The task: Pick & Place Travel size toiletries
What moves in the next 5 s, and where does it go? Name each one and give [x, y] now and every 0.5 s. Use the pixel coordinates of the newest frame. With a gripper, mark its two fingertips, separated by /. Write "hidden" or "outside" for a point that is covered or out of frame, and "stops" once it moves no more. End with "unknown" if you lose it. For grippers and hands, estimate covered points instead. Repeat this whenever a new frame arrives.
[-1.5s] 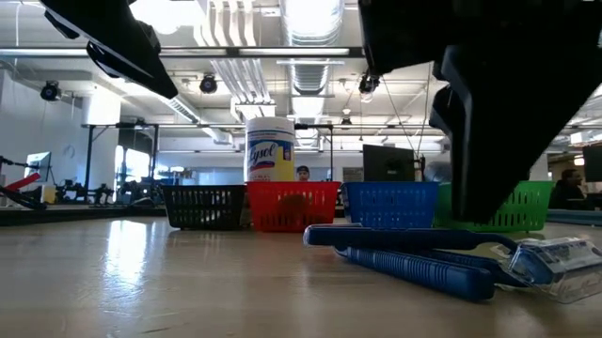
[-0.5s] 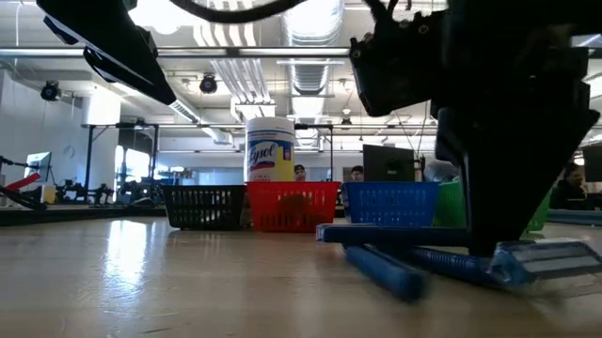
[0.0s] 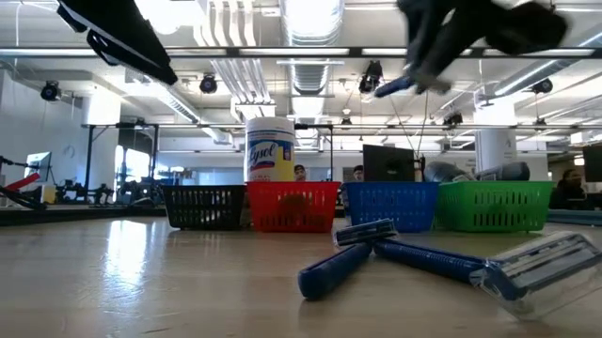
blue disposable razor: [410, 85] [401, 123] [391, 161] [388, 170] hidden hidden hidden hidden hidden hidden hidden
blue disposable razor: [494, 270] [494, 270] [494, 270] [494, 270] [494, 270] [494, 270] [494, 270] [509, 263] [489, 220] [384, 140] [392, 182]
robot's left gripper: [174, 78]/[168, 60] [178, 46]/[176, 22] [176, 49]/[175, 23] [177, 50]/[178, 25] [177, 51]/[178, 26] [177, 51]/[177, 25] [171, 62]/[170, 39] [169, 62]/[168, 37] [170, 61]/[169, 37] [170, 63]/[168, 38] [168, 66]/[167, 41]
robot's right gripper: [413, 95]/[417, 96] [369, 140]/[373, 140] [390, 165]/[394, 165] [380, 171]/[383, 172] [371, 183]/[389, 187] [369, 126]/[416, 145] [406, 218]/[472, 232] [457, 288]/[474, 286] [529, 168]/[533, 167] [375, 138]/[377, 138] [380, 183]/[385, 184]

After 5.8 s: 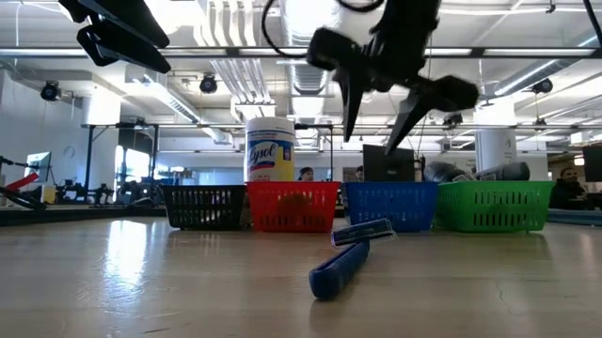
blue disposable razor: [350, 258] [352, 258] [369, 258] [426, 250] [393, 188] [365, 174] hidden hidden hidden hidden hidden
robot's left gripper: [168, 66]/[168, 41] [169, 66]/[167, 42] [164, 67]/[161, 40] [163, 67]/[160, 42] [164, 66]/[160, 41] [166, 65]/[164, 40] [166, 65]/[164, 40] [191, 22]/outside outside outside [243, 13]/outside
robot's right gripper: [347, 142]/[385, 154] [341, 184]/[408, 207] [371, 251]/[430, 254] [411, 264]/[423, 263] [391, 130]/[394, 131] [367, 155]/[367, 155] [387, 140]/[387, 140] [329, 28]/[330, 28] outside outside outside

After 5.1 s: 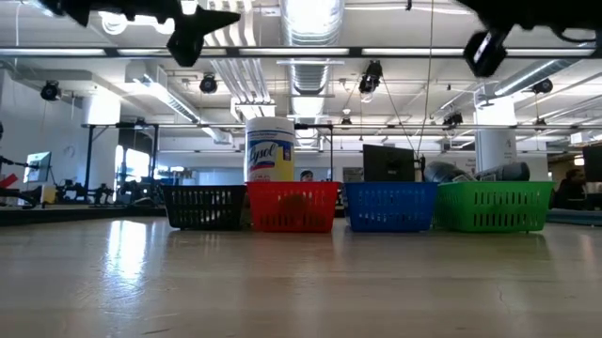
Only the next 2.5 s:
robot's left gripper: [239, 15]/outside [182, 68]/[167, 37] [174, 72]/[159, 43] [170, 66]/[156, 42] [157, 70]/[143, 54] [153, 77]/[134, 62]
robot's right gripper: outside [445, 50]/[445, 51] [453, 123]/[453, 123] [455, 131]/[455, 131] stops

